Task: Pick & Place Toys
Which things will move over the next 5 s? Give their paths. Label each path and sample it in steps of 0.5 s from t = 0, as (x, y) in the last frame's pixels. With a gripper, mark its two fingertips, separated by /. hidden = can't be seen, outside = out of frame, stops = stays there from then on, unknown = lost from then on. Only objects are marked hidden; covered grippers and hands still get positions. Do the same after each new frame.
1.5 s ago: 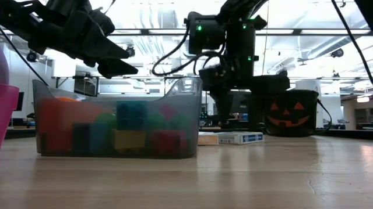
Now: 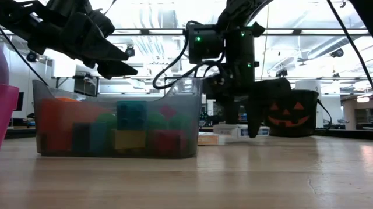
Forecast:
white and blue bandage box: (241, 131) (219, 99) (197, 68) (179, 50) (166, 44) (165, 52) (164, 60) (168, 64) (169, 70) (164, 74) (159, 75)
robot's left gripper: (137, 72)/(128, 58) (137, 72)/(128, 59) (137, 71)/(128, 59) (140, 64)/(130, 49) (144, 34)/(125, 14) (145, 30)/(129, 22) (169, 43)/(153, 46) (174, 47)/(159, 53) (169, 60)/(165, 62) (163, 64)/(159, 66) (156, 65)/(153, 67)
robot's right gripper: (252, 136)/(234, 133) (245, 135)/(228, 132) (208, 77)/(198, 79) (177, 52)/(171, 56) (164, 44)/(157, 50) (162, 54)/(156, 59) (164, 60)/(158, 65) (166, 63)/(159, 68) (169, 66)/(161, 71) (167, 66)/(161, 70) (170, 66)/(161, 74)

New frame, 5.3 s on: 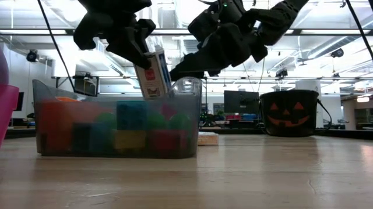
white and blue bandage box: (153, 74) (152, 60) (131, 79) (115, 100) hidden hidden hidden hidden hidden hidden hidden
robot's left gripper: (152, 65)/(149, 66) (146, 53)/(145, 53) (126, 76)/(127, 76) (112, 97)/(114, 97) (107, 103)/(114, 104) (107, 102)/(116, 103) (123, 80)/(127, 75) (130, 68)/(128, 59) stops
robot's right gripper: (177, 69)/(164, 79) (188, 47)/(175, 60) (204, 36)/(186, 53) (203, 37)/(186, 53) (203, 40)/(186, 56) (203, 42)/(186, 58) (201, 46)/(186, 61) (200, 91)/(194, 100) (212, 133)/(212, 128) (210, 136)/(219, 124) (205, 130)/(218, 120)

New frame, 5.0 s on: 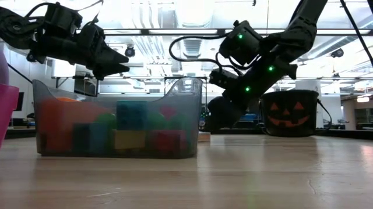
orange and white box: (196, 136) (196, 136) (197, 136) (203, 136) (208, 135) stops
robot's right gripper: (205, 130)/(218, 120) (201, 127)/(205, 124) (201, 135)/(201, 135) (214, 139)/(214, 139) (213, 119)/(213, 119) (206, 104)/(209, 104) (200, 122)/(208, 119) (198, 142)/(206, 134) (204, 146)/(207, 140) (207, 131)/(207, 130) (207, 127)/(207, 127)

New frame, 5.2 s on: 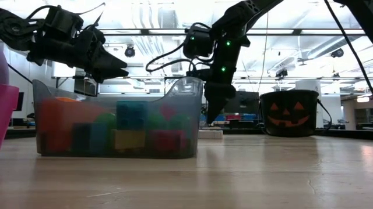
orange and white box: (209, 135) (209, 135) (209, 135) (209, 135) (209, 135) (208, 135) (208, 135) (198, 129) hidden hidden hidden
robot's left gripper: (128, 74)/(127, 66) (128, 74)/(127, 66) (128, 74)/(127, 66) (128, 74)/(127, 66) (128, 74)/(127, 66) (128, 74)/(127, 66) (128, 74)/(127, 66) (128, 74)/(126, 67) (128, 73)/(126, 63) (129, 74)/(129, 60) (134, 90)/(138, 78)
robot's right gripper: (209, 123)/(209, 122) (214, 127)/(213, 118) (217, 127)/(217, 118) (216, 127)/(217, 120) (217, 141)/(215, 134) (216, 143)/(213, 139) (215, 141)/(212, 137) (195, 129)/(193, 129) (174, 117)/(175, 114) (167, 103)/(170, 96) (166, 97)/(166, 95)

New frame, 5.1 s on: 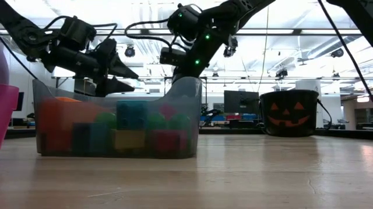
robot's left gripper: (134, 89)/(138, 78) (136, 87)/(137, 79) (135, 70)/(133, 61) (131, 68)/(129, 58) stops
robot's right gripper: (168, 99)/(169, 99) (172, 101)/(174, 96) (171, 97)/(178, 94) (164, 117)/(170, 117) (168, 125)/(173, 123) (167, 129)/(172, 128) (190, 133)/(192, 133) (207, 124)/(207, 124) (162, 80)/(162, 80) (154, 65)/(154, 65) (191, 100)/(192, 101)

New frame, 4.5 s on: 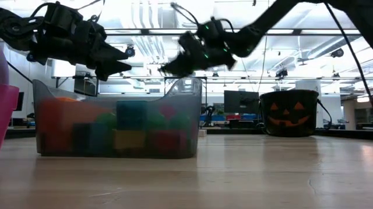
orange and white box: (196, 133) (196, 133) (196, 133) (196, 133) (198, 133) (200, 133) (201, 134) (190, 118) (179, 103) (172, 93) (172, 91)
robot's left gripper: (131, 68)/(128, 58) (132, 68)/(128, 57) (131, 68)/(128, 58) (131, 69)/(128, 59) (131, 69)/(128, 59) (131, 69)/(128, 59) (131, 70)/(128, 59) (131, 70)/(127, 60) (133, 69)/(127, 65) (147, 74)/(143, 78) (165, 82)/(160, 89)
robot's right gripper: (154, 65)/(154, 65) (191, 100)/(192, 101) (192, 118)/(194, 117) (193, 130)/(194, 125) (196, 138)/(196, 133) (202, 139)/(201, 136) (202, 137)/(200, 135) (191, 117)/(188, 121) (187, 95)/(181, 107) (188, 91)/(180, 105) (187, 87)/(179, 101)

